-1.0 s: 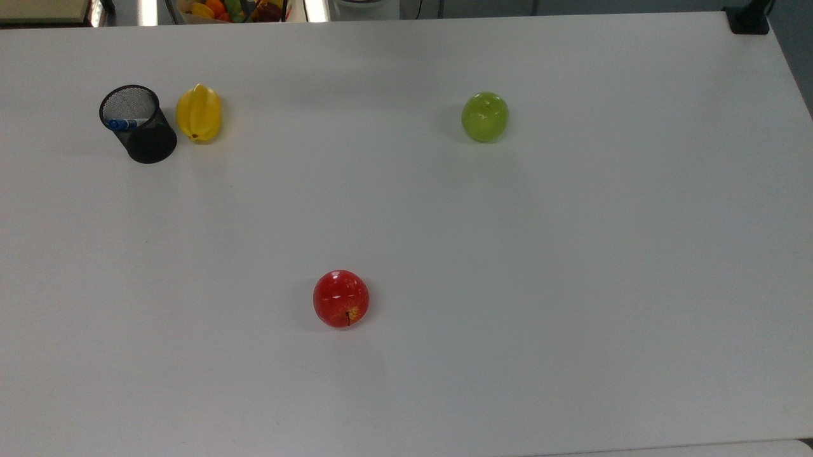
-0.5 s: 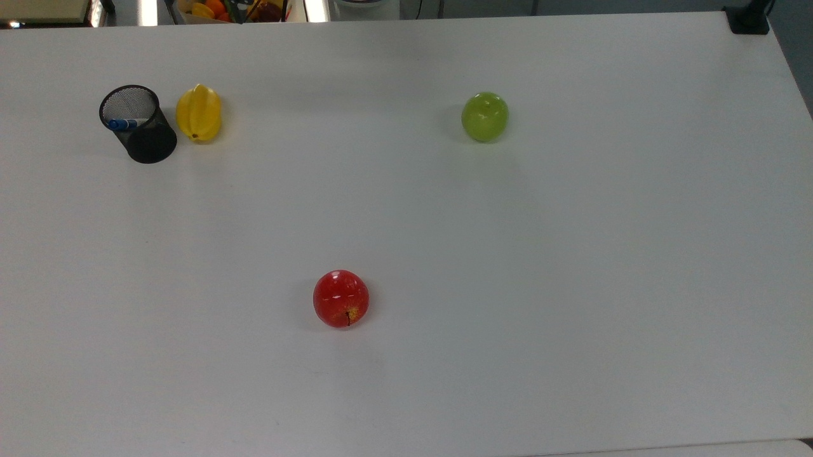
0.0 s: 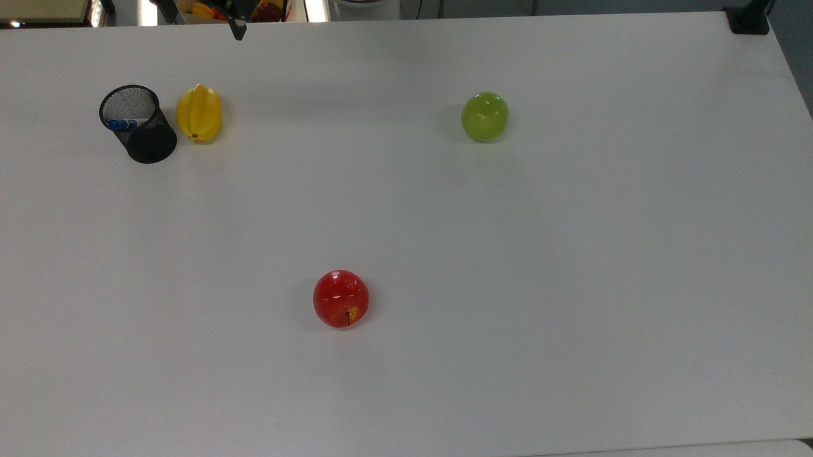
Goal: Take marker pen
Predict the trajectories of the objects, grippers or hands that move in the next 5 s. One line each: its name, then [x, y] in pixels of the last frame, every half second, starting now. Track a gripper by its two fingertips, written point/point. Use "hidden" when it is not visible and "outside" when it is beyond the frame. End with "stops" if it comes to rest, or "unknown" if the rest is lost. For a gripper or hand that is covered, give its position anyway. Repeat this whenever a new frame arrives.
blue and white marker pen: [135, 124] [135, 124] [135, 124] [135, 124] [135, 124] [135, 124] [135, 124] [135, 124] [134, 125] [124, 123] [100, 110]
gripper: [177, 20]/[239, 36] [196, 74]/[259, 87] [155, 68]/[220, 78] [98, 84]/[161, 92] [109, 114]/[152, 118] [110, 118]/[140, 120] [109, 120]/[138, 121] [108, 119]/[134, 121] [111, 125]/[123, 126] [108, 125]/[121, 126] [65, 98]/[80, 99]

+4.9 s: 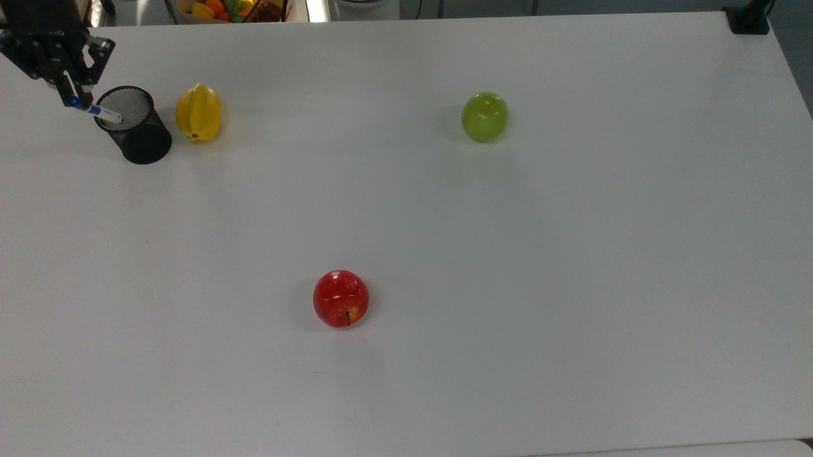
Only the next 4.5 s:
blue and white marker pen: [95, 110] [121, 110] [210, 113] [291, 124] [334, 146] [365, 167] [370, 183] stops
gripper: [73, 103]/[87, 104] [88, 97]/[102, 98] [190, 95]/[203, 96] [275, 129]/[288, 128] [326, 162]/[338, 161] [359, 194]/[370, 194] [357, 208]/[379, 207] [340, 205]/[387, 202] [255, 125]/[318, 128] [194, 21]/[258, 27]

